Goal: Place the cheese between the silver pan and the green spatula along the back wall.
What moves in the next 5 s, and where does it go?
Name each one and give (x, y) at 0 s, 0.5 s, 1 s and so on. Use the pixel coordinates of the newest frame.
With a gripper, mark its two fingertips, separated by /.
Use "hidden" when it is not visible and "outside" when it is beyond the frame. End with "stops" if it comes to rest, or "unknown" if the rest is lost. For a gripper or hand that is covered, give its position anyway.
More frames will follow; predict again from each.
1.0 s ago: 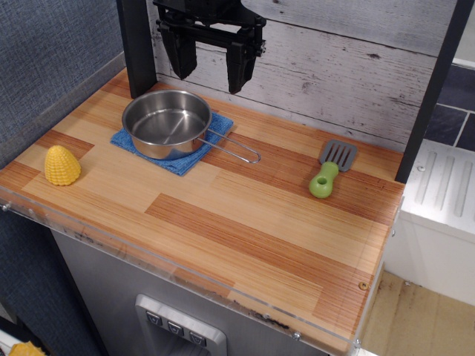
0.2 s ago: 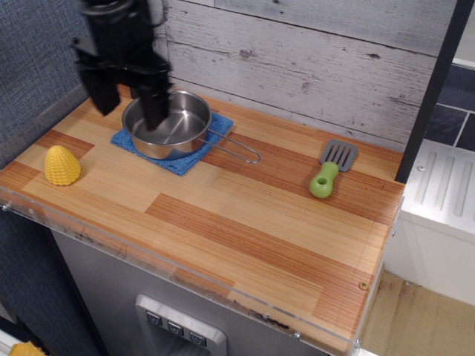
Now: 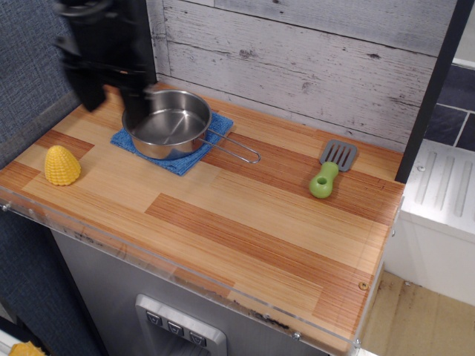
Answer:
yellow toy corn: (62, 166) (62, 166) (62, 166) (62, 166) (62, 166) (71, 166) (109, 155) (190, 128) (271, 102) (273, 120) (274, 140)
black robot gripper: (91, 111)/(136, 125) (32, 123)/(68, 144) (18, 147)/(54, 168) (15, 170)/(55, 187) (29, 171)/(71, 183) (47, 172)/(82, 181) (90, 162)/(122, 169) (171, 136)/(206, 142) (252, 111)/(289, 115) (253, 127)/(292, 132) (253, 145)/(297, 151)

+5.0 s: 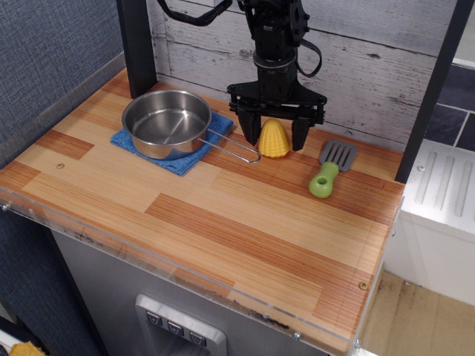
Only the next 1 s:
black robot gripper: (253, 145)/(297, 151) (257, 101)/(310, 109) (258, 82)/(315, 96)

